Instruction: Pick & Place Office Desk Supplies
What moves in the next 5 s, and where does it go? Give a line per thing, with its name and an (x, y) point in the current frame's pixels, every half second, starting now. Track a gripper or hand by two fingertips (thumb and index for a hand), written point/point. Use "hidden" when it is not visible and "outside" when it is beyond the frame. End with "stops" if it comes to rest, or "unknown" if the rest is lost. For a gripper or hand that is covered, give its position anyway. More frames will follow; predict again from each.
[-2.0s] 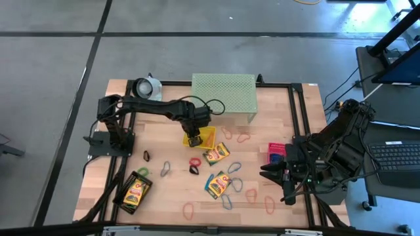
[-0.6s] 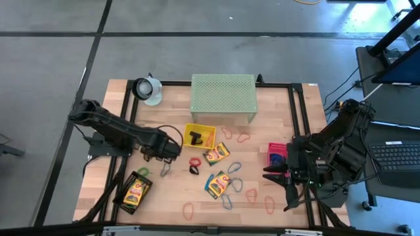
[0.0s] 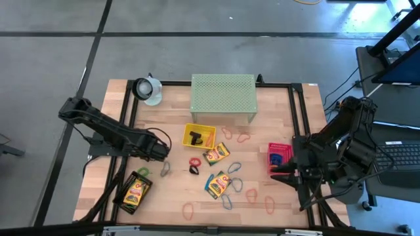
left gripper: (144, 159)/(148, 153) (144, 158)/(148, 154) (145, 157)/(147, 155) (149, 158)/(151, 155) (170, 149)/(172, 146) (187, 141)/(189, 139) (189, 140)/(194, 137) (180, 143)/(188, 141) (161, 152)/(169, 153) (147, 167)/(155, 170) (143, 170)/(151, 174)

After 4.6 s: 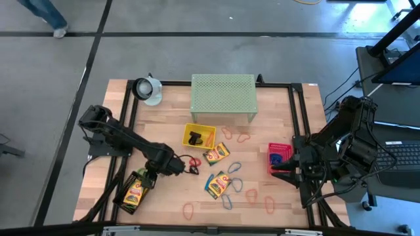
green hair tie: (143, 172) (143, 172) (143, 172) (144, 173) (145, 173) hidden hidden (237, 141) (238, 139) (237, 135) (237, 134)
left gripper: (144, 170)/(152, 174) (143, 170)/(151, 174) (142, 170)/(150, 174) (143, 171)/(148, 173) (145, 171)/(148, 172) (168, 167)/(171, 167) (206, 152)/(208, 151) (228, 142)/(229, 141) (237, 139)/(238, 138) stops
right gripper: (270, 174)/(271, 167) (270, 174)/(271, 167) (270, 174)/(271, 168) (271, 174)/(271, 167) (271, 173)/(271, 167) (272, 172)/(272, 166) (270, 167)/(272, 162) (251, 157)/(255, 148) (238, 148)/(244, 138) (236, 141)/(240, 136) (234, 144)/(238, 138)

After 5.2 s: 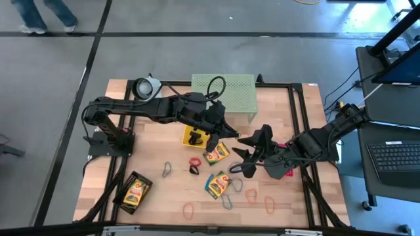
green hair tie: (238, 135) (238, 136) (237, 137) (236, 135) (238, 137) (240, 133) (242, 126) (244, 120) (247, 120) (251, 122) hidden
left gripper: (239, 136)/(239, 134) (239, 138)/(239, 136) (239, 139)/(240, 137) (239, 141)/(240, 138) (238, 134)/(240, 131) (239, 128)/(241, 126) (241, 124)/(242, 122) (242, 120)/(243, 118) (241, 119)/(242, 116) (239, 119)/(241, 115) (207, 142)/(214, 139)
right gripper: (232, 147)/(238, 140) (232, 145)/(238, 137) (232, 142)/(239, 135) (236, 141)/(239, 136) (237, 144)/(240, 138) (237, 138)/(242, 132) (237, 130)/(242, 123) (238, 123)/(243, 114) (241, 122)/(246, 116) (245, 124)/(248, 122) (273, 142)/(275, 140)

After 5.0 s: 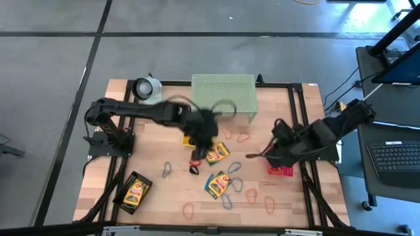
left gripper: (207, 142)/(214, 139) (204, 154)/(214, 153) (201, 166)/(213, 168) (198, 167)/(211, 167) (196, 165)/(209, 163) (193, 166)/(205, 161) stops
right gripper: (273, 142)/(275, 140) (274, 152)/(276, 150) (275, 162)/(278, 160) (272, 157)/(276, 153) (268, 147)/(274, 142) (246, 141)/(251, 131) (231, 143)/(236, 133) (224, 150)/(229, 140) (222, 152)/(227, 144) (222, 153)/(226, 148) (224, 157)/(226, 153)

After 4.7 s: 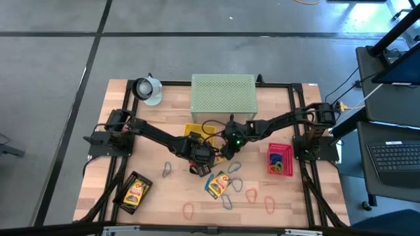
yellow crayon box: (217, 155) (220, 159) (222, 163) (224, 168) (223, 173) (220, 174) (217, 172) (216, 172) (207, 169) (190, 167) (154, 176)
left gripper: (194, 166)/(203, 161) (191, 164)/(202, 160) (189, 162)/(200, 160) (194, 161)/(207, 157) (205, 168)/(215, 165) (214, 177)/(218, 175) (214, 180)/(216, 177) (213, 181)/(215, 179) (204, 178)/(206, 176) (187, 176)/(189, 174) (150, 184)/(152, 182)
right gripper: (222, 153)/(225, 149) (225, 159)/(227, 155) (227, 164)/(228, 161) (229, 170)/(230, 167) (229, 175)/(230, 173) (226, 176)/(228, 174) (224, 174)/(225, 171) (223, 174)/(224, 171) (231, 169)/(233, 165) (242, 163)/(244, 158) (248, 161)/(249, 156)

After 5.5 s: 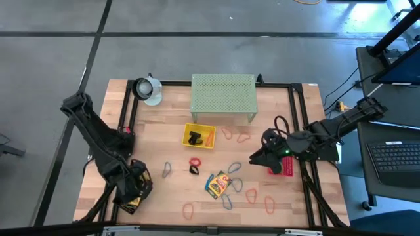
yellow crayon box: (139, 183) (136, 193) (135, 198) (135, 200) (136, 201) hidden hidden hidden (152, 173) (151, 174) (149, 175)
black mesh basket: (133, 193) (130, 200) (131, 202) (131, 202) (132, 201) (135, 197) (139, 190) (144, 182) (148, 176) stops
yellow crayon box: (135, 193) (133, 202) (132, 204) hidden hidden hidden hidden hidden (149, 178) stops
left gripper: (135, 191)/(137, 189) (131, 200)/(134, 199) (130, 205)/(133, 203) (132, 206)/(135, 204) (134, 205)/(137, 204) (136, 201)/(140, 200) (141, 194)/(145, 192) (146, 186)/(150, 184) (149, 180)/(154, 178) (149, 178)/(157, 174) (163, 178)/(171, 173)
human hand: outside outside outside outside outside outside outside outside (76, 17)/(74, 21) (68, 21)/(68, 26) outside

